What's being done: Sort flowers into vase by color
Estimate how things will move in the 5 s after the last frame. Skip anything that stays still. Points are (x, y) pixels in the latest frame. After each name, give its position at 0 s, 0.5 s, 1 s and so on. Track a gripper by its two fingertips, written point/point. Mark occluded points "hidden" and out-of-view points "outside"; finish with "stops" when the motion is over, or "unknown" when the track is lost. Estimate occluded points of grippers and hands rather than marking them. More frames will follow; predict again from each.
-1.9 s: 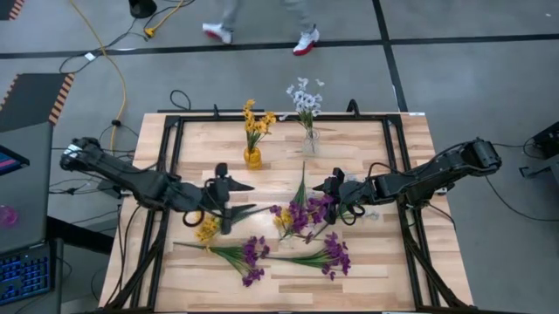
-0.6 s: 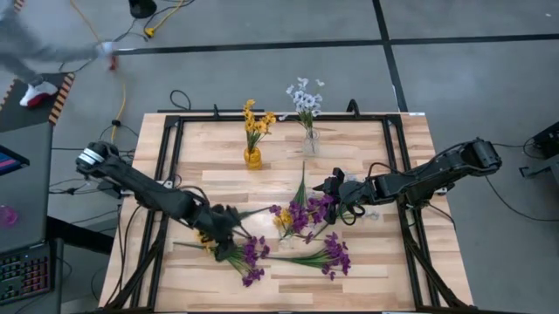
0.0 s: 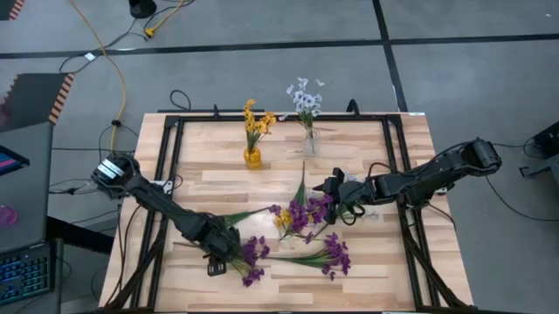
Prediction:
purple flower bunch: (239, 257) (239, 257) (239, 257) (241, 254) (246, 257) (249, 255) (252, 228) (246, 203) (248, 180) (249, 181) (243, 204)
yellow flower bunch: (219, 225) (219, 225) (219, 225) (219, 226) (219, 229) (218, 233) (218, 238) stops
robot's left gripper: (224, 246)/(224, 258) (223, 247)/(222, 259) (220, 246)/(219, 256) (219, 253)/(218, 254) (222, 256)/(222, 257) (225, 255)/(225, 256) (231, 231)/(231, 232) (229, 218)/(229, 219) (233, 196)/(233, 197) (247, 195)/(247, 195) (251, 217)/(251, 217)

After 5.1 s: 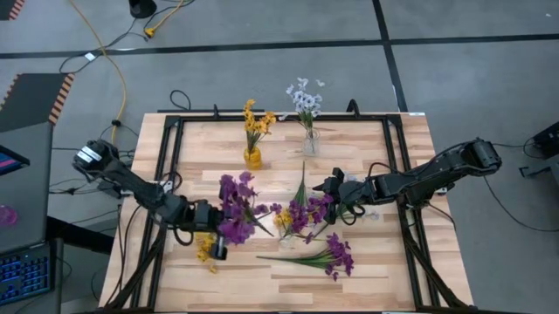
purple flower bunch: (241, 209) (254, 217) (267, 224) (273, 217) (272, 221) (268, 233) stops
robot's left gripper: (255, 221)/(255, 221) (270, 223)/(270, 223) (276, 227)/(276, 229) (277, 221)/(277, 225) (276, 215)/(276, 232) (263, 218)/(262, 236) (243, 219)/(242, 232) (230, 235)/(234, 240) (219, 254)/(229, 254) (214, 261)/(224, 262) (206, 251)/(216, 254)

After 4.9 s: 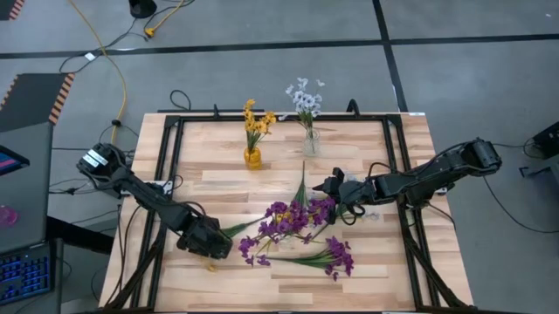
yellow flower bunch: (218, 239) (213, 223) (216, 213) (222, 205) (224, 202) (224, 202) (225, 202) (227, 202) (227, 196) (222, 174) (209, 136)
robot's left gripper: (209, 255)/(219, 257) (202, 233)/(212, 237) (207, 212)/(217, 216) (204, 204)/(214, 209) (212, 205)/(222, 209) (227, 213)/(238, 212) (227, 215)/(238, 211) (229, 211)/(236, 209) (230, 208)/(230, 208) (227, 183)/(227, 183) (216, 147)/(217, 147)

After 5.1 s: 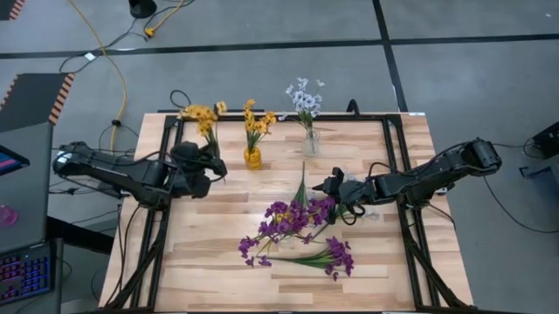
yellow flower bunch: (206, 128) (219, 111) (224, 104) (225, 107) (226, 112) (231, 118) (237, 125) (241, 130) (243, 133) stops
robot's left gripper: (214, 143)/(215, 143) (224, 127)/(225, 128) (234, 117)/(234, 117) (228, 125)/(228, 125) (237, 126)/(237, 126) (241, 129)/(241, 130) (245, 137)/(245, 137) (246, 144)/(246, 144) (245, 148)/(245, 148) (244, 146)/(246, 151) (239, 141)/(243, 150)

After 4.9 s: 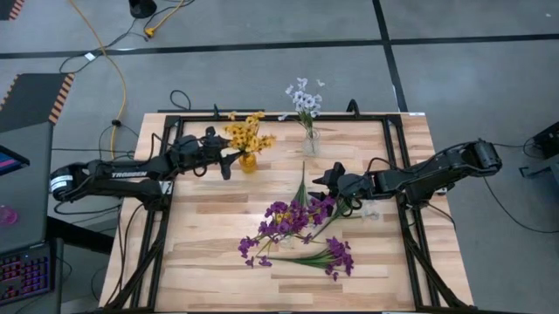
white flower bunch: (353, 204) (353, 204) (353, 204) (353, 204) (353, 204) (353, 204) (352, 204) (351, 204) (348, 201) (352, 194) (359, 184)
robot's left gripper: (241, 142)/(245, 151) (227, 142)/(231, 153) (216, 145)/(220, 155) (215, 148)/(220, 158) (215, 148)/(220, 158) (214, 151)/(219, 161) (215, 153)/(219, 163) stops
robot's right gripper: (308, 193)/(312, 182) (307, 192)/(312, 181) (316, 192)/(322, 181) (327, 209)/(337, 206) (336, 214)/(348, 217) (332, 218)/(344, 222) (332, 218)/(344, 223) (336, 221)/(342, 223) (337, 222)/(339, 222) (346, 214)/(348, 214) (357, 202)/(359, 202)

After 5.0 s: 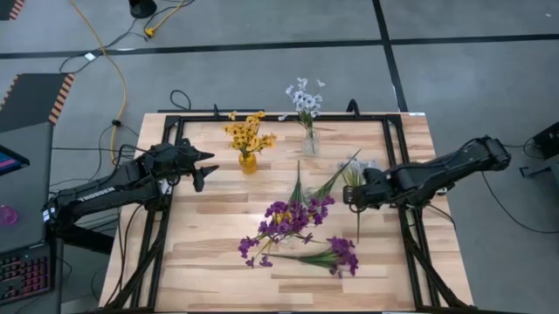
white flower bunch: (359, 184) (361, 189) (361, 186) (363, 154) (375, 117) (365, 106) (350, 102) (337, 101) (326, 105) (322, 107) (318, 109)
robot's right gripper: (357, 202)/(359, 202) (369, 213)/(370, 212) (373, 210)/(374, 210) (367, 181)/(368, 181) (367, 151)/(368, 150) (350, 130)/(352, 129) (333, 121)/(333, 120) (327, 120)/(328, 119) (318, 123)/(319, 122) (314, 128)/(315, 126) (313, 130)/(314, 128)

